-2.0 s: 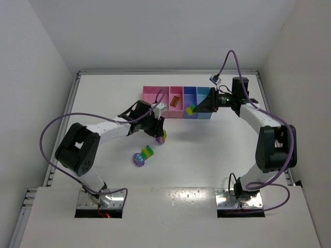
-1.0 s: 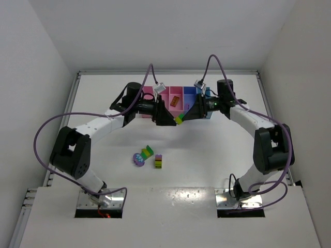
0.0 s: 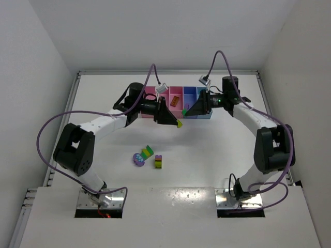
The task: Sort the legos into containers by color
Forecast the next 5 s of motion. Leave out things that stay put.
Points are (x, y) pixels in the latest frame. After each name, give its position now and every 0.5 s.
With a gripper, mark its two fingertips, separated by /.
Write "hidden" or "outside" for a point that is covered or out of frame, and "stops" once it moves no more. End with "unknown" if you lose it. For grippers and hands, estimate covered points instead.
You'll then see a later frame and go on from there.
green square brick: (185, 112) (215, 94) (230, 101) (233, 104) (229, 104) (209, 93) (176, 87) (160, 96) (164, 106) stops
lime square brick: (179, 123) (190, 125) (203, 108) (206, 98) (205, 96) (203, 97) (203, 97) hidden hidden (203, 97) (203, 97)
robot's left gripper: (177, 121)/(178, 123) (188, 122)/(191, 124) (202, 99)/(205, 101) (203, 95)/(207, 97) (198, 89)/(208, 94) (182, 67)/(194, 71) (107, 67)/(122, 66) (110, 91)/(124, 95) (127, 120)/(129, 134) (160, 137)/(149, 149) (168, 149)/(156, 156)
robot's right gripper: (186, 114)/(186, 114) (216, 95)/(217, 96) (230, 104)/(232, 105) (232, 106)/(234, 106) (232, 106)/(234, 106) (211, 97)/(212, 97) (168, 85)/(170, 84) (160, 95)/(164, 93) (160, 98)/(170, 93) (210, 84)/(225, 79) (231, 95)/(246, 93)

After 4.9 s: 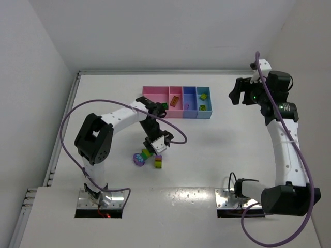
large lime brick: (158, 164) (156, 166) (156, 167) (161, 164) (178, 141) (183, 118) (185, 110) (185, 110) (185, 112) (186, 106) (193, 100)
flat orange-brown brick: (158, 160) hidden hidden hidden (174, 138) (179, 117) (180, 109) (180, 109) (180, 110) (182, 105) (183, 109)
purple curved brick: (158, 157) hidden hidden hidden hidden (179, 121) (179, 114) (179, 114) (179, 115) (182, 110) (182, 113)
robot's left gripper: (169, 148)/(157, 155) (160, 159)/(148, 165) (162, 161)/(150, 167) (160, 162)/(154, 165) (176, 133)/(173, 138) (178, 111)/(179, 115) (180, 107)/(180, 110) (180, 105)/(180, 108) (179, 108)/(179, 111) (182, 102)/(182, 105) (182, 102)/(182, 106)
robot's right gripper: (230, 94)/(246, 92) (232, 97)/(247, 96) (231, 100)/(246, 99) (231, 101)/(247, 100) (212, 109)/(222, 108) (192, 109)/(196, 104) (186, 110)/(187, 105) (187, 108)/(188, 103) (191, 100)/(192, 95) (187, 107)/(187, 103) (187, 106)/(187, 104)

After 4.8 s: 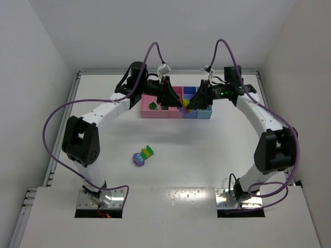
large lime brick: (187, 105) (205, 88) (204, 93) (201, 99) (201, 103) (201, 103) (201, 103) (201, 103) (201, 103) (201, 103) hidden
flat orange-brown brick: (183, 104) (183, 118) (183, 107) (184, 104) (175, 92) (174, 85) (172, 84) (174, 87) (176, 90) (176, 97) (181, 110)
purple curved brick: (182, 109) (181, 122) (181, 111) (182, 106) (174, 95) (174, 88) (172, 87) (174, 91) (175, 94) (176, 101) (180, 114)
robot's left gripper: (183, 102)/(183, 105) (181, 115)/(182, 118) (180, 105)/(182, 108) (179, 100)/(182, 102) (170, 91)/(171, 91) (171, 83)/(171, 83) (170, 83)/(170, 83) (172, 86)/(173, 87) (168, 92)/(169, 99) (169, 92)/(170, 99) (169, 100)/(172, 107)
robot's right gripper: (186, 107)/(186, 105) (203, 90)/(204, 89) (204, 94)/(207, 93) (202, 94)/(209, 92) (187, 91)/(189, 88) (177, 90)/(178, 89) (175, 87)/(175, 86) (177, 90)/(177, 89) (180, 93)/(179, 92) (180, 100)/(179, 99) (183, 110)/(184, 108)

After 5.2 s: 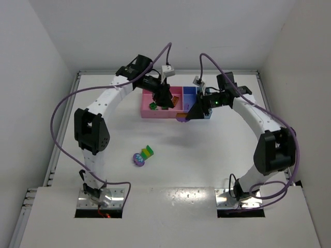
flat orange-brown brick: (183, 115) (183, 118) (183, 119) (183, 120) (183, 120) (181, 119) (179, 110) (175, 93) (174, 87) stops
purple curved brick: (182, 119) (183, 122) (183, 124) (183, 124) (183, 124) (180, 124) (178, 114) (176, 98) (175, 92) (175, 92) (177, 94)
robot's left gripper: (173, 98)/(174, 107) (183, 117)/(180, 128) (184, 119)/(181, 127) (184, 121)/(183, 125) (184, 119)/(182, 124) (184, 120)/(182, 124) (177, 111)/(176, 114) (173, 92)/(173, 94) (172, 89)/(172, 91) (173, 91)/(172, 92) (173, 92)/(173, 93)
robot's right gripper: (186, 117)/(187, 115) (187, 121)/(188, 118) (186, 123)/(187, 119) (186, 123)/(187, 119) (186, 123)/(187, 119) (185, 125)/(187, 116) (183, 118)/(186, 109) (180, 104)/(182, 100) (179, 96)/(179, 93) (175, 98)/(174, 93) (173, 96)/(173, 95)

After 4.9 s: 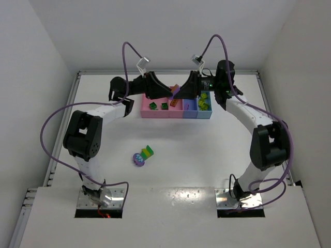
flat orange-brown brick: (174, 88) (166, 86) (158, 82) (152, 82) (151, 87) (168, 86) (175, 92) (177, 100) (178, 103) stops
purple curved brick: (175, 93) (184, 95) (191, 95) (194, 92) (192, 96) (191, 105) stops
robot's left gripper: (173, 92)/(173, 93) (172, 93)/(172, 94) (154, 84)/(157, 85) (148, 85)/(153, 87) (149, 90)/(153, 91) (165, 89)/(170, 91) (177, 90)/(182, 92) (171, 84)/(184, 87) (163, 91)/(172, 99) (144, 136)/(150, 148) (140, 149)/(147, 160)
robot's right gripper: (173, 96)/(173, 95) (174, 98)/(174, 96) (193, 103)/(194, 101) (192, 95)/(196, 94) (190, 97)/(194, 96) (188, 93)/(199, 89) (202, 93)/(215, 88) (204, 95)/(216, 91) (202, 98)/(214, 93) (201, 101)/(213, 96) (202, 103)/(214, 98)

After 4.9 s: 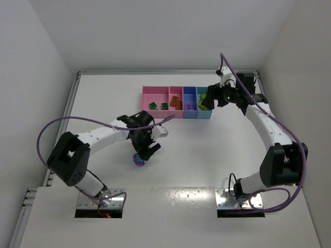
green rectangular brick: hidden hidden (152, 153) (163, 139) (173, 124) (177, 117) (177, 116) (177, 93) (165, 85) (158, 97) (156, 99)
lime square brick: hidden hidden hidden hidden (170, 128) (174, 121) (174, 121) (166, 122) (153, 117) (149, 114) (161, 126)
round purple flower piece with green base: (140, 159) (140, 159) (141, 159) (152, 147) (164, 134) (168, 127) (168, 127) (161, 129) (148, 125) (146, 124) (159, 140)
robot's left gripper: (141, 148)/(148, 160) (140, 152)/(146, 161) (143, 154)/(147, 161) (155, 140)/(160, 147) (164, 127)/(169, 134) (169, 119)/(174, 126) (169, 119)/(174, 126) (163, 120)/(168, 126) (146, 117)/(152, 123) (142, 113)/(148, 118) (147, 117)/(147, 117)
robot's right gripper: (202, 103)/(213, 97) (203, 104)/(214, 98) (203, 104)/(214, 98) (196, 108)/(205, 103) (186, 113)/(190, 113) (178, 117)/(181, 117) (174, 117)/(176, 116) (175, 103)/(177, 103) (162, 88)/(164, 87) (155, 92)/(162, 92) (160, 98)/(162, 98)

